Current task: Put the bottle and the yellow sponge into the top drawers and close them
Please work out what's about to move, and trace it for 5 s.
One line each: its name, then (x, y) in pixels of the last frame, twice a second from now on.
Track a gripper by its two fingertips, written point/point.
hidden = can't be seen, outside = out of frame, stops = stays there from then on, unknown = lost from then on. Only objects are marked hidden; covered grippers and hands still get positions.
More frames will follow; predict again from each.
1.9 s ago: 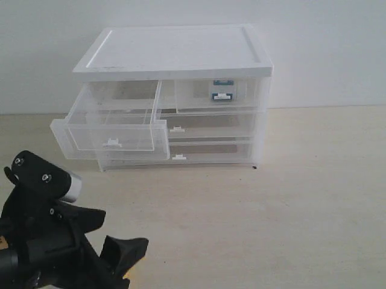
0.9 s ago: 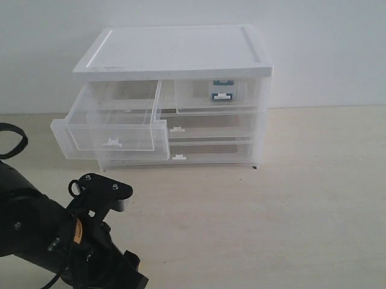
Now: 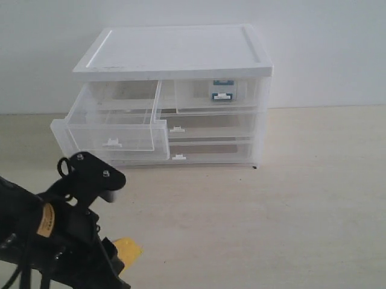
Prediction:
yellow sponge: (124, 256) (131, 164) (121, 119) (117, 97) (120, 105) (124, 111) (124, 119) (124, 126) (127, 118) (131, 109) (131, 107)
small clear plastic drawer: (115, 122) (115, 122) (115, 122) (115, 122) (115, 122) (115, 122) (115, 122) (115, 122) (119, 115) (124, 107) (124, 106)
robot's left gripper: (99, 254)/(118, 270) (106, 160)/(128, 173) (93, 99)/(117, 107) (96, 94)/(118, 100) (112, 102)/(132, 107) (113, 106)/(136, 112) (99, 81)/(136, 94) (76, 138)/(79, 140) (125, 133)/(127, 134) (135, 115)/(137, 116) (116, 121)/(118, 122)

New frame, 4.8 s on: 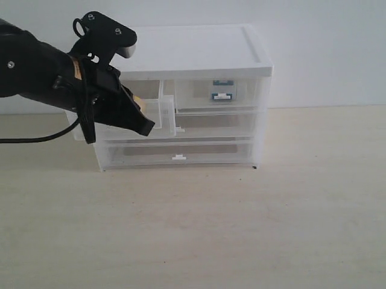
yellow sponge: (131, 107) (131, 106) (132, 102) (134, 94) stops
small clear plastic drawer: (124, 106) (125, 105) (127, 102) (130, 96) stops
robot's left gripper: (134, 111)/(136, 112) (119, 124)/(121, 126) (127, 104)/(129, 105) (139, 80)/(141, 82) (140, 79)/(141, 81) (119, 93)/(120, 94) (130, 96)/(132, 97) (99, 113)/(101, 114) (20, 143)/(23, 144) outside outside

